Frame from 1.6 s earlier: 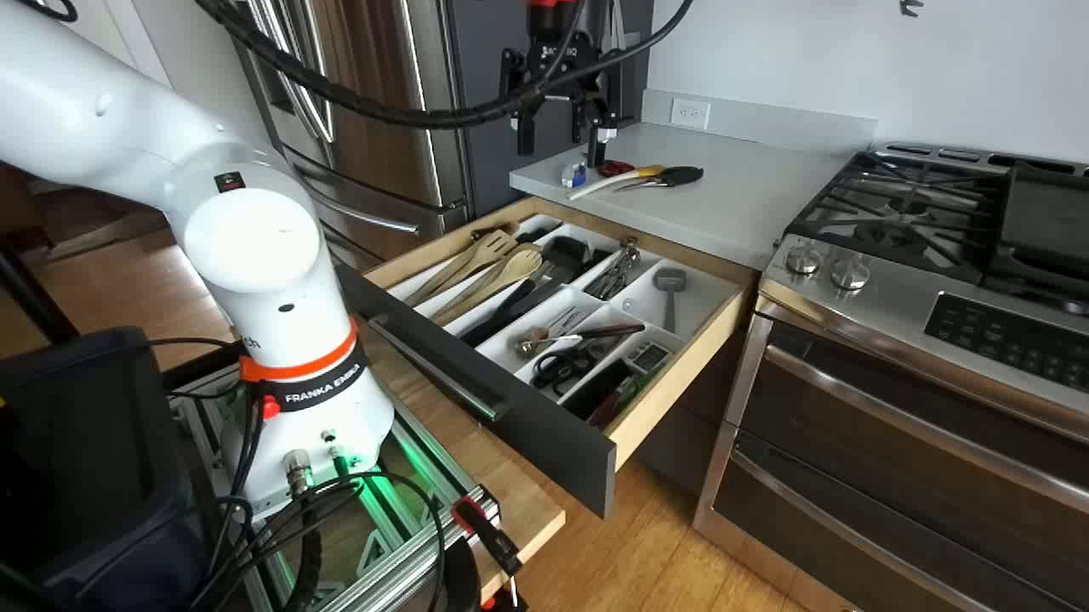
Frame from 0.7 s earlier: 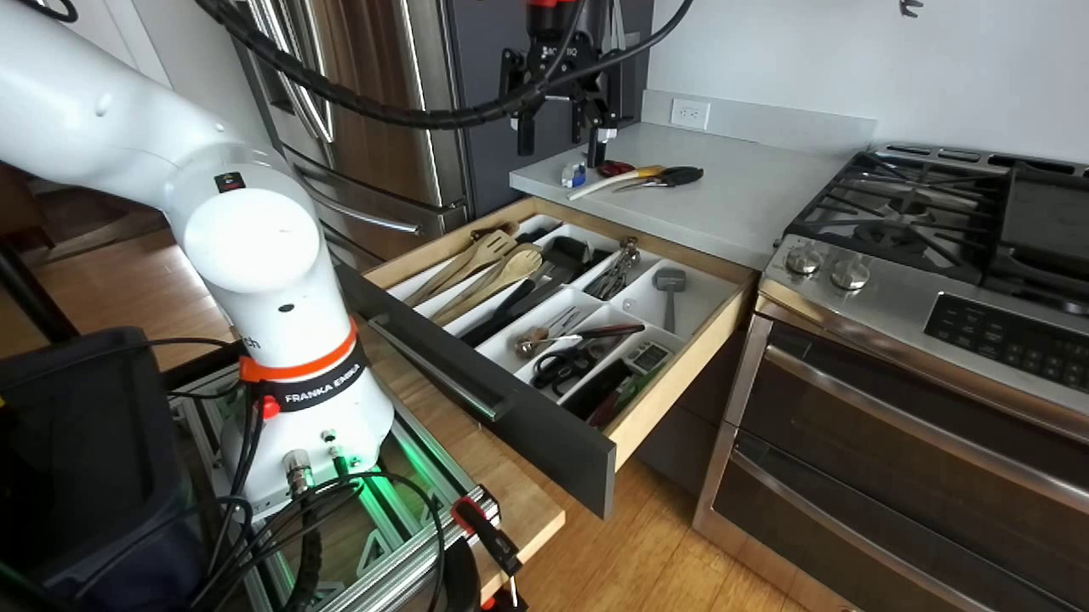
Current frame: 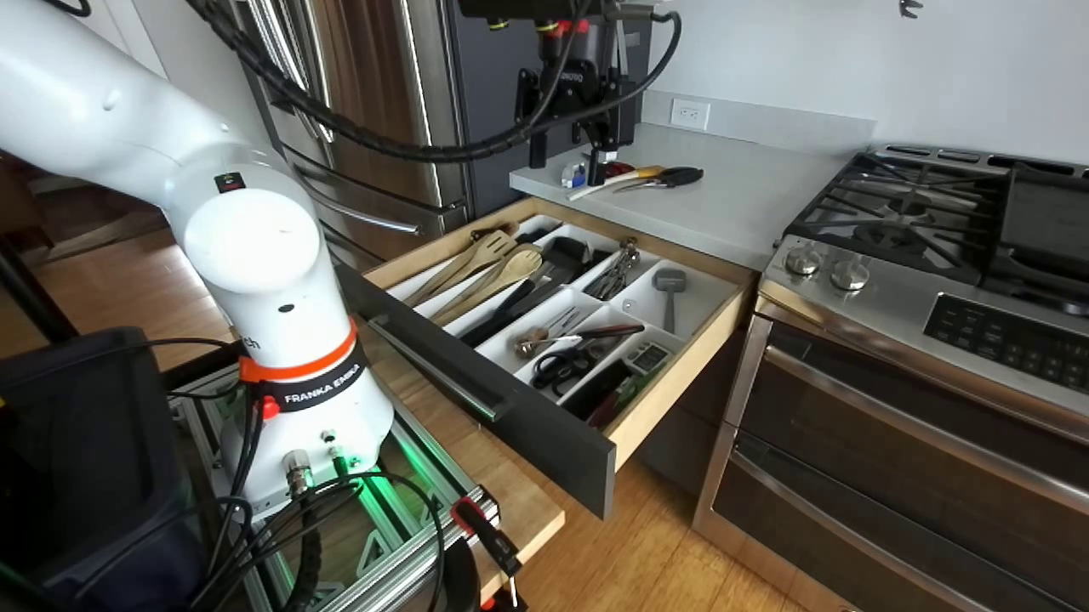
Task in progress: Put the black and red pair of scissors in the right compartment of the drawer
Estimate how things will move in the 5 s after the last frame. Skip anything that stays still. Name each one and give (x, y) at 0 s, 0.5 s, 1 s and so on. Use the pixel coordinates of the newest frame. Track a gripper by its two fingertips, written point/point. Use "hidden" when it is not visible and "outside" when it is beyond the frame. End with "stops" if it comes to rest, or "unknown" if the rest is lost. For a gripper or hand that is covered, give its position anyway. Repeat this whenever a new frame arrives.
black and red scissors: (602, 333) (602, 333) (602, 333) (602, 333) (602, 333) (602, 333) (602, 333) (603, 328) (615, 305) (643, 279) (667, 277)
gripper: (597, 185)/(541, 170) (603, 260)/(574, 231) (619, 310)/(598, 278) (620, 312)/(600, 281) (628, 324)/(608, 292) (631, 341)/(616, 311) (631, 343)/(622, 326) (628, 341)/(626, 337) (643, 328)/(641, 325) (669, 299)/(668, 296) (692, 298)/(691, 294)

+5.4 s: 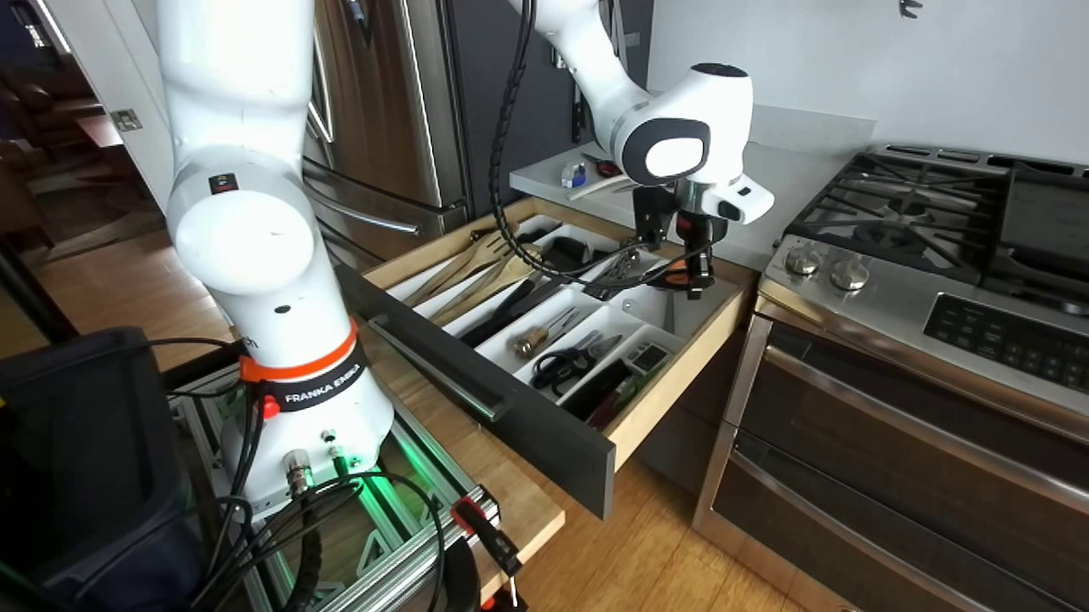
black and red scissors: (670, 280) (688, 282) (698, 286) (691, 298) stops
gripper: (693, 298)/(693, 295) (715, 295)/(714, 292) (727, 300)/(726, 297) (722, 299)/(719, 291) (713, 298)/(702, 275) (702, 294)/(690, 267) (710, 304)/(696, 276) (701, 305)/(685, 276) (700, 305)/(681, 275) (717, 306)/(699, 277) (698, 291)/(680, 265)

